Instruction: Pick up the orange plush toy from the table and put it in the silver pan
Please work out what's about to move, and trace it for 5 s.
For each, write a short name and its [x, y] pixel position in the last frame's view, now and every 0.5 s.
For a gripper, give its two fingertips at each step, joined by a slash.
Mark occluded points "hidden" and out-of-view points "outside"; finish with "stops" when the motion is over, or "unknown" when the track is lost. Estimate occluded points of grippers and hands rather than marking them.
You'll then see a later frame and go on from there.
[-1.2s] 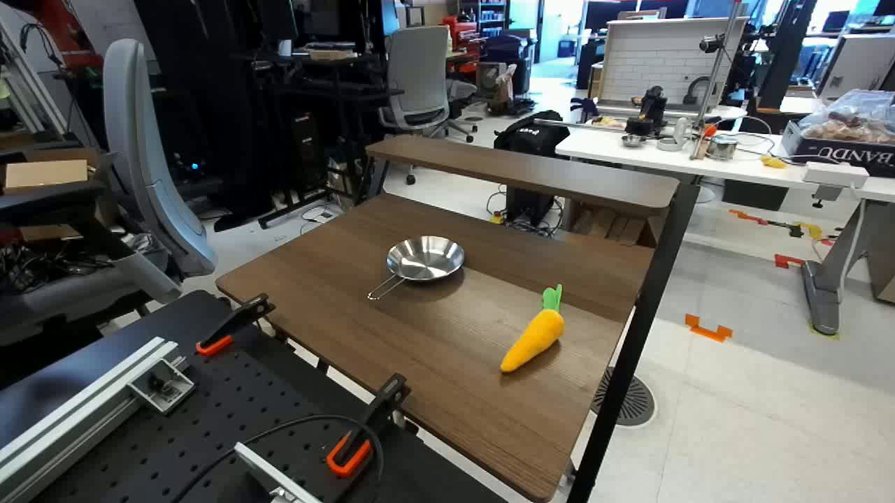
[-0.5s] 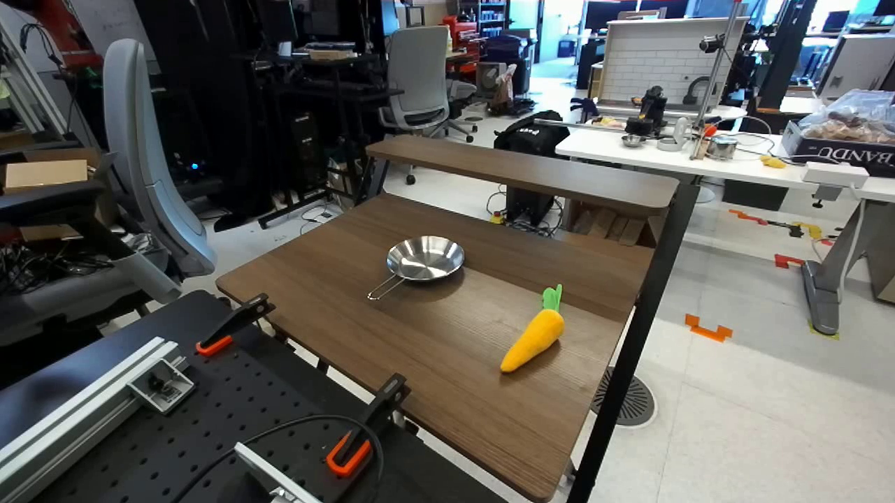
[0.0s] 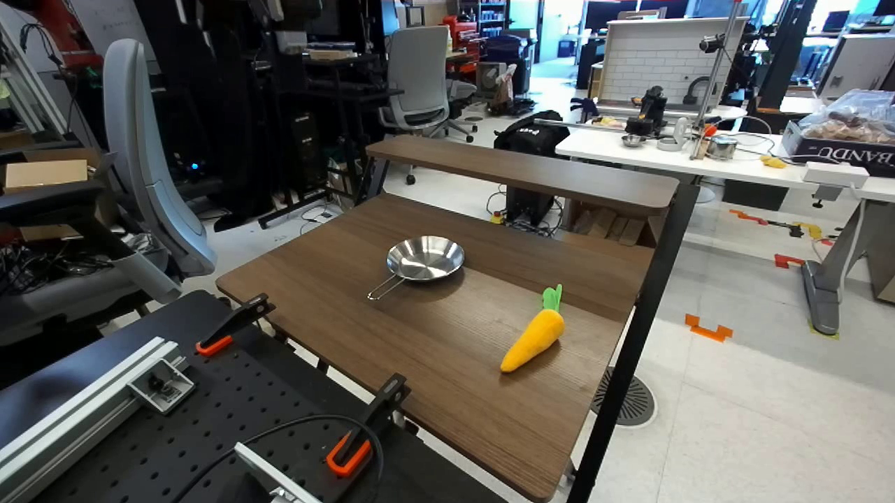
orange plush carrot: [536, 334] [536, 334] [536, 334] [536, 334] [536, 334] [536, 334] [535, 334] [530, 331] [516, 308] [474, 266] [446, 249]
gripper: [294, 87]/[239, 80] [377, 164]/[321, 149] [437, 256]/[383, 227] [493, 295]/[440, 264] [532, 309]/[479, 281] [550, 328]/[498, 300] [555, 346]/[503, 317] [543, 349]/[516, 334] [524, 320]/[517, 317] [480, 275]/[474, 272] [451, 248]/[445, 246]

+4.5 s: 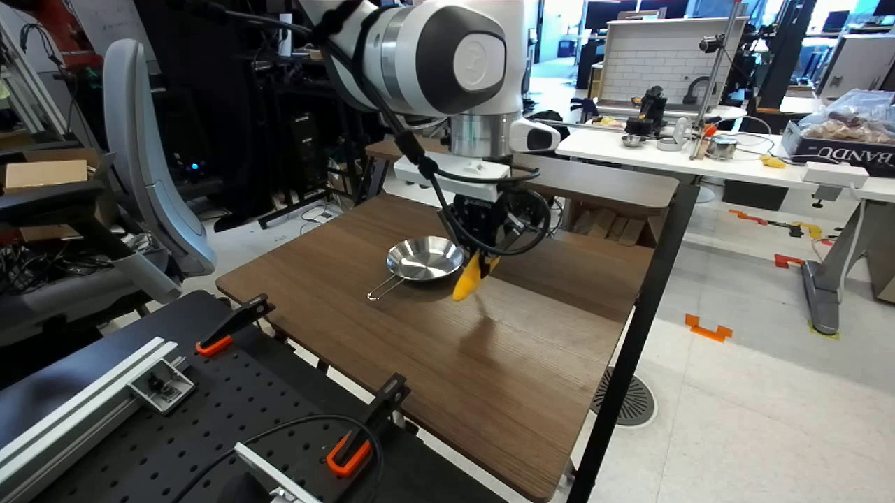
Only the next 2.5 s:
orange plush carrot: [475, 267] [448, 250] [434, 247] [435, 255] stops
gripper: [483, 278]/[477, 275] [452, 249]/[446, 247] [441, 249]/[436, 247] [445, 261]/[421, 253] [457, 251]/[412, 239] [455, 229]/[408, 218]

